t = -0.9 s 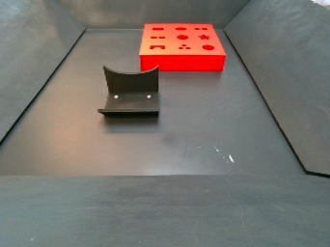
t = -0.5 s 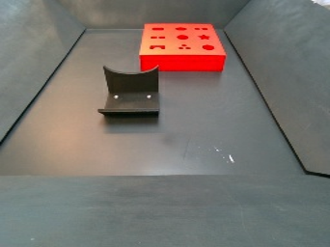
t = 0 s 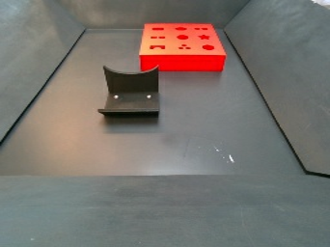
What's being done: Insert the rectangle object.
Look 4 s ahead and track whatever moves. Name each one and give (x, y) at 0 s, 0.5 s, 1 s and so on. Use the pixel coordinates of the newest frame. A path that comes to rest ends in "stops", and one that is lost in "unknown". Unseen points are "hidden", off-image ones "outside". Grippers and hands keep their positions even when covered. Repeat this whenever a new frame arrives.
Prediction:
purple rectangular peg: hidden (161, 5) (158, 9) (157, 12) (159, 14) stops

